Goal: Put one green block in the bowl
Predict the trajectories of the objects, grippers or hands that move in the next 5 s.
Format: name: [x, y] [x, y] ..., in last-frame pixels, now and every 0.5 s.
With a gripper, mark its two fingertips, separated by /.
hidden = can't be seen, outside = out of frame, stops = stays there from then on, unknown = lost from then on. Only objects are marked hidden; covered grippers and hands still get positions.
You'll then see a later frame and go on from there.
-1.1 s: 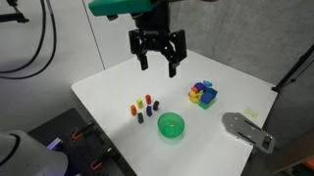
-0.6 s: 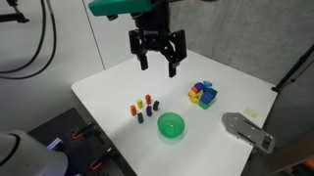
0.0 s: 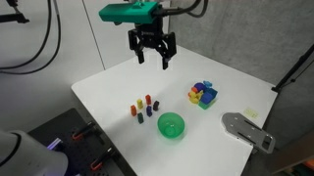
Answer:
dark green block: [140, 116] [140, 116] [140, 116] [140, 116] [140, 116] [140, 116] [140, 116] [140, 116] [140, 115] [141, 114] [148, 110]
gripper: [164, 69]/[143, 64] [162, 74]/[145, 68] [152, 94]/[138, 86] [144, 106]/[132, 96] [144, 108]/[133, 98] [143, 114]/[134, 105] [144, 119]/[135, 110] [145, 120]/[137, 111] [143, 119]/[138, 112] [141, 117]/[139, 114] [149, 114]/[147, 110]

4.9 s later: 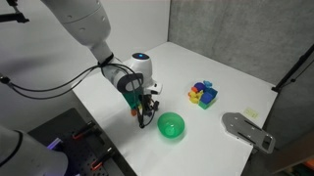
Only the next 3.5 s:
dark green block: [146, 110] [161, 111] [172, 122] [171, 128] stops
gripper: [147, 114]/[145, 111] [164, 113]/[161, 109] [173, 124]/[170, 121] [174, 132]/[170, 126] [177, 130]/[168, 118] [172, 120]/[162, 109] [153, 109]/[143, 98] [143, 84]/[130, 73]

